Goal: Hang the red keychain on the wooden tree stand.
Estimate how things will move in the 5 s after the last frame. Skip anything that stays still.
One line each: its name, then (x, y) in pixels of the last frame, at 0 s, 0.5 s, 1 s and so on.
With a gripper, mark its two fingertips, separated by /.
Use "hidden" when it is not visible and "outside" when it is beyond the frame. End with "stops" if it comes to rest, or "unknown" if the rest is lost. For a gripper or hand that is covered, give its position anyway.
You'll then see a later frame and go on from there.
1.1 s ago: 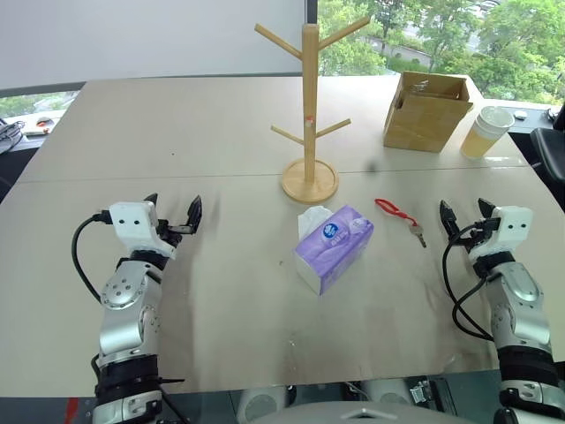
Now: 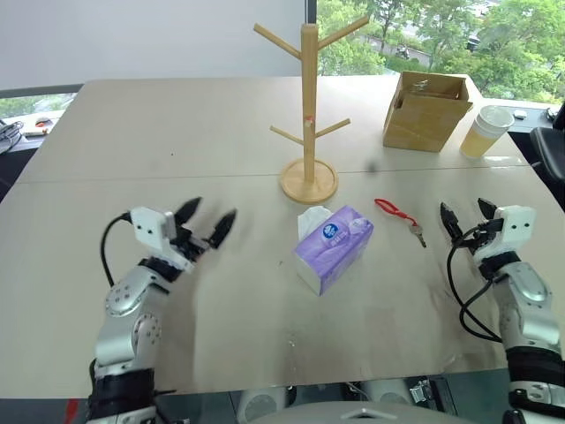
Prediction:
purple tissue pack: (332, 249) (332, 249) (332, 249) (332, 249) (332, 249) (332, 249) (332, 249) (334, 232) (354, 166) (400, 163) (442, 155)
left gripper: (201, 197)/(236, 209) (242, 235)/(264, 269) (257, 259)/(274, 304) (256, 261)/(275, 303) (256, 258)/(275, 299) (254, 258)/(276, 299) (255, 260)/(277, 299) (256, 257)/(278, 297) (264, 251)/(286, 290) (266, 246)/(287, 286) (267, 245)/(288, 284)
right gripper: (441, 202)/(478, 198) (440, 209)/(451, 179) (430, 225)/(413, 181) (403, 247)/(366, 209) (371, 249)/(332, 212) (353, 252)/(316, 218) (350, 263)/(314, 229) (341, 239)/(329, 216) (352, 172)/(359, 145) (396, 167)/(402, 145) (438, 159)/(443, 137)

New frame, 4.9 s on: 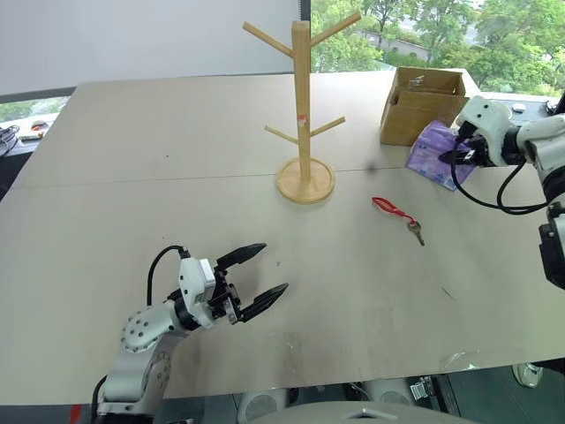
purple tissue pack: (441, 155) (448, 155) (449, 154) (456, 154) stops
red keychain with key: (402, 219) (402, 219) (402, 219) (402, 219) (402, 219) (402, 219) (403, 220) (372, 148) (326, 127) (316, 134) (311, 140)
left gripper: (267, 245)/(289, 284) (267, 244)/(288, 284) (267, 246)/(288, 285) (276, 251)/(295, 294) (276, 249)/(296, 293) (276, 248)/(297, 291) (273, 234)/(294, 275) (260, 182)/(287, 220) (248, 157)/(279, 193) stops
right gripper: (438, 158)/(443, 137) (437, 161)/(444, 139) (444, 106)/(471, 81) (398, 192)/(410, 171) (393, 221)/(405, 196) (391, 223)/(399, 204) (396, 216)/(400, 210) (372, 141)/(374, 135) (325, 118)/(328, 110) (319, 130)/(323, 122) (314, 139)/(322, 121)

